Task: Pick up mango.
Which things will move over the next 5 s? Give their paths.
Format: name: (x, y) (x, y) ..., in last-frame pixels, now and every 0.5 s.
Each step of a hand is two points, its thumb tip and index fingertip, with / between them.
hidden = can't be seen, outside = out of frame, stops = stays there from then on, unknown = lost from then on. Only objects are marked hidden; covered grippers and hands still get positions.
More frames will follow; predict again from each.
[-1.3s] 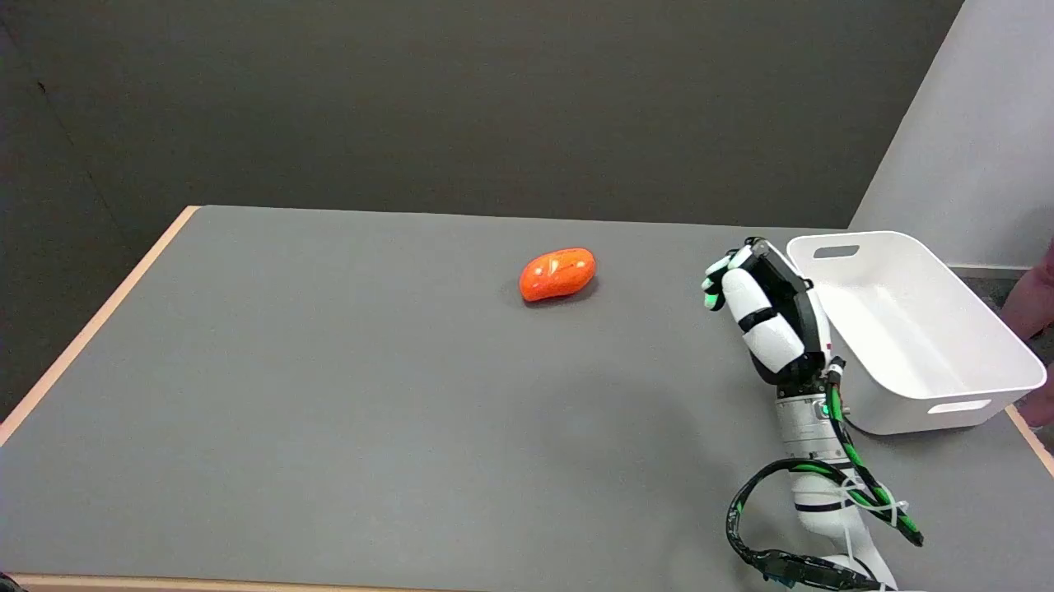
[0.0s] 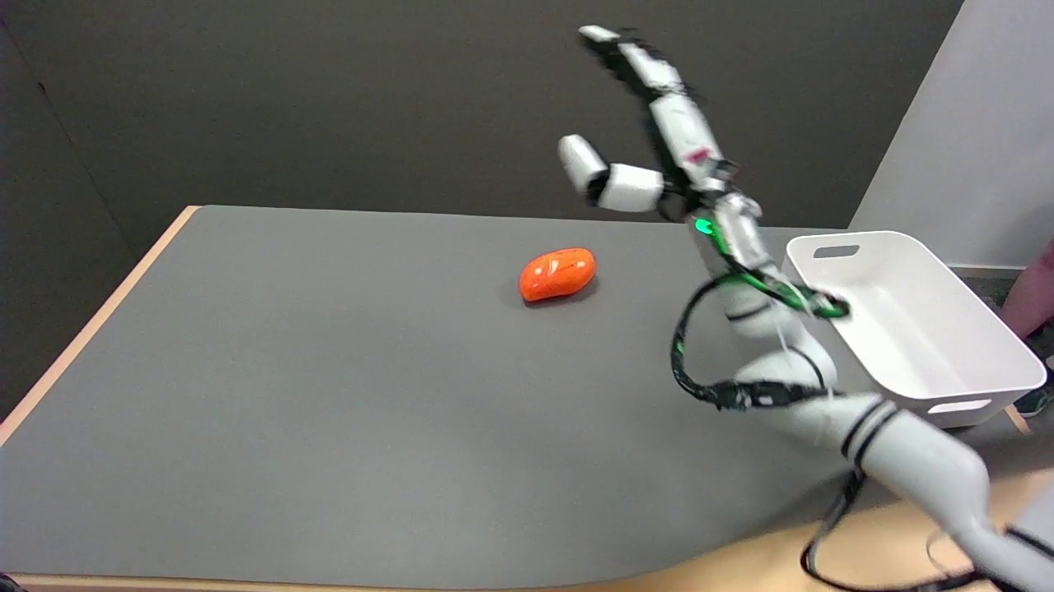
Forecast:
orange mango: (557, 273) (557, 273) (557, 273) (557, 273) (557, 273) (557, 273) (557, 273) (557, 274) (555, 277) (550, 281) (546, 247)
five-fingered robot hand: (568, 141)/(585, 31) (551, 210)/(535, 111) (562, 259)/(529, 170) (592, 281)/(557, 202) (573, 291)/(535, 215) (567, 291)/(537, 222) (555, 300)/(526, 233) (552, 303)/(522, 248) (556, 305)/(533, 261) (550, 312)/(537, 264) (540, 281)/(536, 227)

